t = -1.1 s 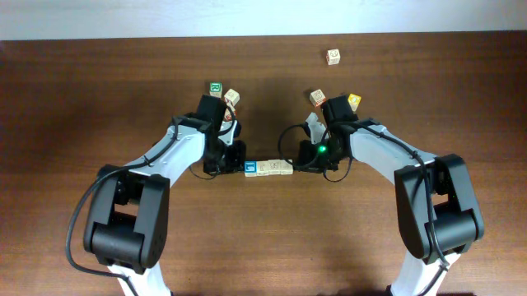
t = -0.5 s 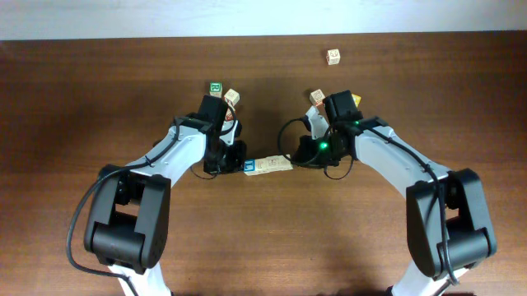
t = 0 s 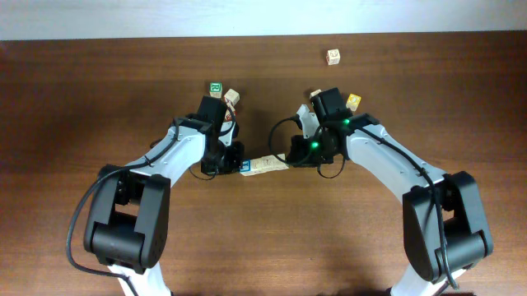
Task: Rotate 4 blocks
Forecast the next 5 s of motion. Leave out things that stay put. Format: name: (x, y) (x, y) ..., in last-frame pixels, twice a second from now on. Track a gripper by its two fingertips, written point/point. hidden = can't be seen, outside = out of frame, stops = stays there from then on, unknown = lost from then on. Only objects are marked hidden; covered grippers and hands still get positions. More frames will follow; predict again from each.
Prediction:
pale wooden block: (269, 164) (263, 161) (259, 161) (256, 162) (254, 162) stops
wooden block with green N: (282, 162) (274, 159) (267, 158) (260, 157) (255, 157) (253, 157) stops
robot's left gripper: (241, 170)/(241, 170) (238, 169)/(238, 169) (237, 170)/(237, 170) (245, 171)/(245, 171) (246, 171)/(246, 171) (221, 165)/(221, 165) (220, 164)/(220, 164) (219, 166)/(219, 166) (176, 116)/(214, 121) (168, 115)/(212, 122) (168, 115)/(212, 122)
robot's right gripper: (287, 161)/(287, 161) (279, 157)/(279, 157) (274, 156)/(274, 156) (256, 156)/(257, 156) (256, 156)/(256, 156) (255, 155)/(255, 154) (251, 155)/(251, 155) (250, 143)/(253, 143) (330, 119)/(353, 115) (353, 141)/(404, 131) (355, 131)/(404, 117)

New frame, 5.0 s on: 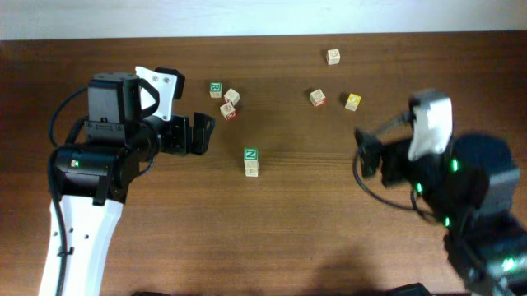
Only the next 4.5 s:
robot's left gripper: (168, 115)/(212, 122) (168, 116)/(212, 122) (168, 116)/(212, 122) (168, 118)/(212, 124) (128, 134)/(180, 145) (132, 180)/(179, 183) (134, 185)/(180, 188) stops
robot's right gripper: (355, 131)/(404, 117) (361, 183)/(404, 171) (355, 187)/(395, 177) stops

